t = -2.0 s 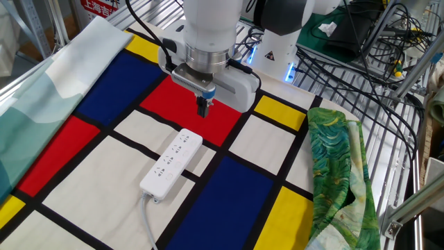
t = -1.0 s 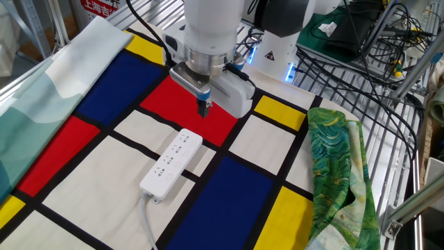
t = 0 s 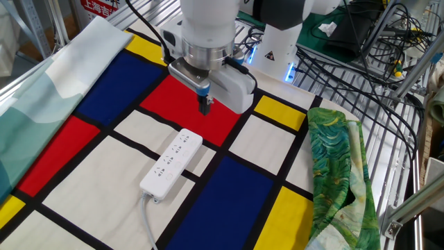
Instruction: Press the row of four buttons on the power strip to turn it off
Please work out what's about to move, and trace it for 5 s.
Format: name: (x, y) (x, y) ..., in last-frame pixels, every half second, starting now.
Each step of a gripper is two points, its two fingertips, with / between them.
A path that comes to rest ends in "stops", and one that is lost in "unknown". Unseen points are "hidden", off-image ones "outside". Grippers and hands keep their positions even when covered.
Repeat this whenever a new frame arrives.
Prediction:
gripper: (204, 112)/(204, 112) (204, 111)/(204, 111) (204, 112)/(204, 112) (204, 112)/(204, 112) (204, 112)/(204, 112) (204, 112)/(204, 112) (200, 116)/(200, 116) (195, 122)/(195, 122) (184, 134)/(184, 134) (184, 137)/(184, 137) (183, 140)/(183, 140)

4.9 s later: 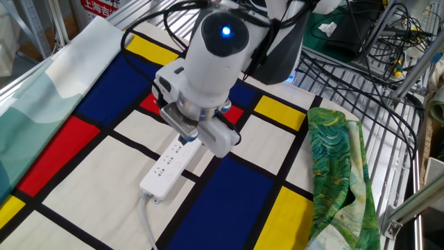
gripper: (183, 140)/(183, 140) (180, 146)/(180, 146) (179, 149)/(179, 149) (178, 153)/(178, 153) (176, 156)/(176, 156) (172, 161)/(172, 161) (170, 165)/(170, 165) (169, 167)/(169, 167) (169, 168)/(169, 168) (169, 170)/(169, 170) (168, 172)/(168, 172)

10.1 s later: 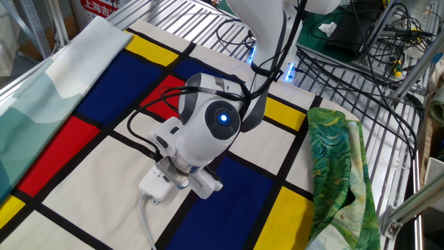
gripper: (167, 178)/(167, 178) (166, 179)/(166, 179) (165, 180)/(165, 180) (165, 180)/(165, 180) (166, 179)/(166, 179) (166, 179)/(166, 179) (169, 172)/(169, 172) (172, 166)/(172, 166) (170, 170)/(170, 170) (169, 173)/(169, 173) (168, 174)/(168, 174)

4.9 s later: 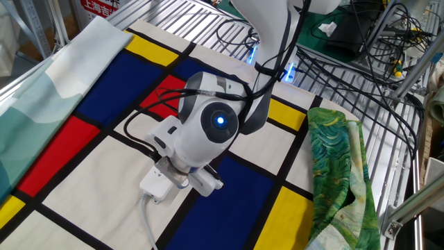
gripper: (168, 174)/(168, 174) (167, 175)/(167, 175) (167, 175)/(167, 175) (167, 176)/(167, 176) (167, 176)/(167, 176) (167, 177)/(167, 177) (169, 172)/(169, 172) (170, 167)/(170, 167) (173, 165)/(173, 165) stops

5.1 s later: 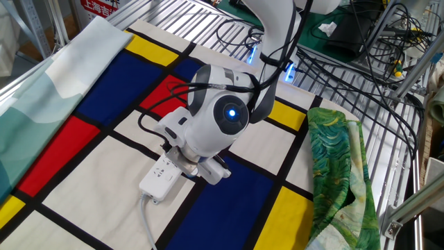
gripper: (175, 163)/(175, 163) (175, 164)/(175, 164) (175, 164)/(175, 164) (175, 165)/(175, 165) (175, 165)/(175, 165) (177, 161)/(177, 161) (179, 157)/(179, 157) (181, 154)/(181, 154) stops

